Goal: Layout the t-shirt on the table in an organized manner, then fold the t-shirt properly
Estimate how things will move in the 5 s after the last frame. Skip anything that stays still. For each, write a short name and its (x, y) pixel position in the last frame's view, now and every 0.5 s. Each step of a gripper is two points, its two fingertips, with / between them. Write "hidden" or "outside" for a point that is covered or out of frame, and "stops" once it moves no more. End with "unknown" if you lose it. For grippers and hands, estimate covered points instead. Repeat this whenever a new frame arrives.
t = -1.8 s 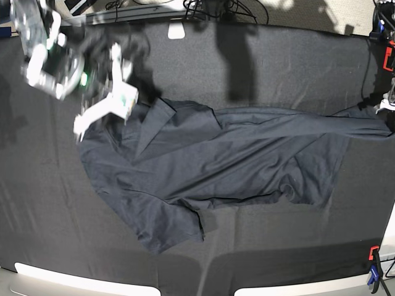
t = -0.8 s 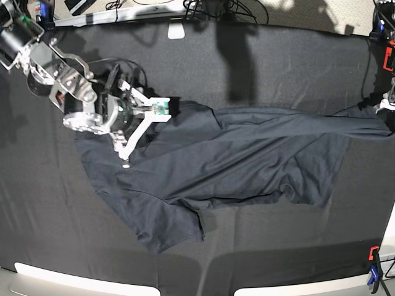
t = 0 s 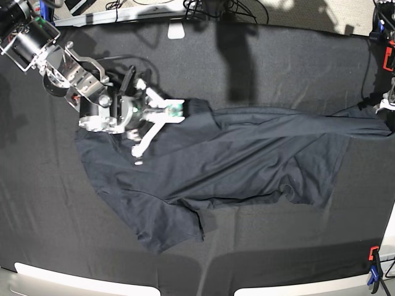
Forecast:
dark grey t-shirt: (209, 160) (209, 160) (207, 159) (206, 158) (206, 158) (206, 158) (206, 158) (206, 158) (206, 158) (206, 158) (208, 146)
robot's left gripper: (394, 132)/(393, 133) (394, 132)/(393, 133) (394, 132)/(393, 133) (394, 132)/(393, 133) (394, 132)/(393, 133) (394, 132)/(393, 132) (394, 132)/(393, 133) (394, 132)/(393, 133) (394, 132)/(393, 133) (394, 132)/(393, 133) (394, 110)/(393, 110)
robot's right gripper: (163, 122)/(163, 125) (170, 144)/(170, 145) (177, 200)/(177, 200) (173, 225)/(173, 226) (158, 226)/(150, 232) (129, 142)/(122, 151) (129, 114)/(121, 124) (105, 119)/(96, 127) (102, 111)/(94, 114) (101, 111)/(101, 111) (63, 79)/(62, 80)

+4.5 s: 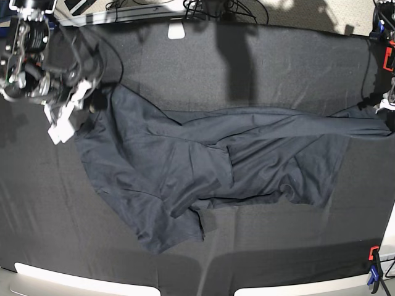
dark grey t-shirt: (206, 158) (208, 146) (212, 128) (212, 128) (212, 128) (212, 128) (211, 129) (211, 130) (208, 132) stops
robot's left gripper: (394, 132)/(393, 133) (394, 110)/(393, 110) outside/(394, 71) (386, 70)/(385, 70) (391, 82)/(381, 81) (391, 84)/(381, 83) (394, 72)/(392, 72) outside (391, 153)/(390, 154) (387, 160)/(377, 164) (374, 139)/(363, 143)
robot's right gripper: (101, 111)/(101, 111) (63, 79)/(62, 80) (32, 71)/(31, 71) (59, 83)/(56, 84) (96, 91)/(91, 94) (110, 119)/(105, 123) stops

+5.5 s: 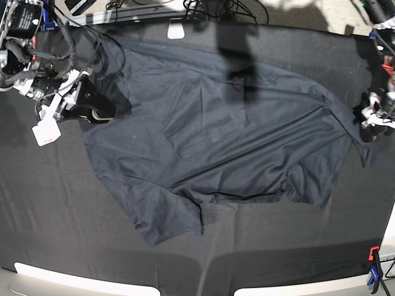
robot's left gripper: (373, 137)/(363, 142) (371, 146)/(371, 147) (361, 172)/(361, 172) (358, 178)/(346, 179) (378, 163)/(365, 164) (373, 158)/(361, 161) (378, 151)/(378, 151) (387, 129)/(386, 129) (382, 140)/(382, 140) (373, 152)/(373, 152) (373, 152)/(373, 153)
robot's right gripper: (109, 118)/(104, 122) (109, 118)/(104, 122) (106, 116)/(101, 120) (106, 116)/(101, 120) (106, 116)/(101, 120) (106, 116)/(101, 120) (105, 117)/(100, 120) (52, 126)/(46, 128) (52, 94)/(46, 96) (76, 68)/(60, 70) (114, 54)/(97, 54)

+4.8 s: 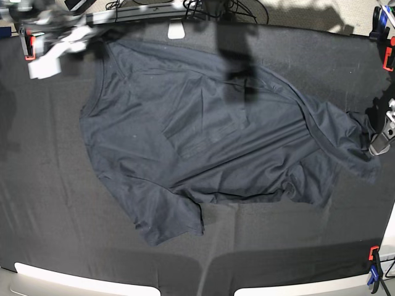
dark grey t-shirt: (210, 135) (210, 135) (206, 131) (207, 128) (208, 125) (209, 122) stops
robot's left gripper: (373, 153)/(373, 153) (373, 153)/(373, 153) (372, 148)/(372, 148) (374, 105)/(374, 105) (381, 71)/(381, 71) outside outside (377, 181)/(368, 181) (348, 191)/(340, 192) (340, 182)/(332, 182) (329, 179)/(329, 179)
robot's right gripper: (99, 57)/(82, 58) (124, 56)/(113, 56) (74, 55)/(74, 55) (55, 67)/(54, 67) (53, 67)/(52, 67) (48, 71)/(40, 72) (46, 106)/(38, 108) (65, 149)/(48, 155) (64, 161)/(46, 167) stops

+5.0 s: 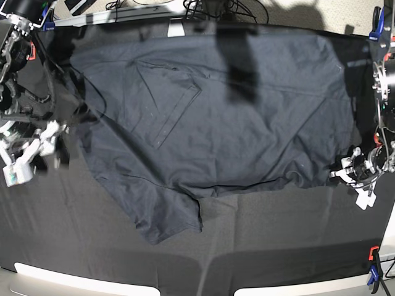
dark grey t-shirt: (209, 119) (209, 119) (209, 119) (209, 119) (206, 124) (200, 132) (198, 132) (199, 125) (200, 112) (199, 101) (199, 100)
robot's left gripper: (329, 179)/(329, 179) (329, 180)/(329, 180) (329, 180)/(328, 180) (328, 180)/(328, 180) (329, 184)/(329, 184) (336, 198)/(336, 198) (346, 207)/(346, 207) (358, 179)/(358, 179) (364, 137)/(364, 137) (363, 111)/(353, 112) (381, 134)/(368, 135)
robot's right gripper: (65, 164)/(47, 170) (106, 204)/(91, 207) (102, 190)/(87, 190) (106, 184)/(98, 184) (101, 194)/(101, 194) (79, 218)/(79, 218) (81, 219)/(80, 219) (61, 199)/(61, 199) (47, 147)/(47, 148) (55, 110)/(43, 112) (56, 164)/(44, 165)

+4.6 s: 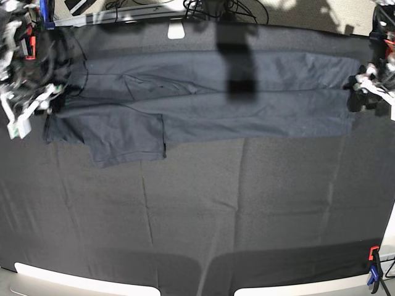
robot's left gripper: (367, 111)/(354, 113) (377, 143)/(364, 144) (362, 153)/(348, 155) (363, 150)/(349, 152) (364, 148)/(349, 149) (364, 148)/(349, 149) (364, 148)/(349, 149) (377, 142)/(363, 143) (364, 101)/(351, 102) (352, 95)/(343, 96) (337, 97)/(336, 97)
robot's right gripper: (56, 114)/(43, 116) (62, 175)/(49, 177) (96, 177)/(83, 180) (107, 164)/(96, 165) (108, 178)/(108, 179) (138, 117)/(137, 118) (150, 88)/(147, 91) (164, 101)/(153, 114) (163, 119)/(151, 133) stops

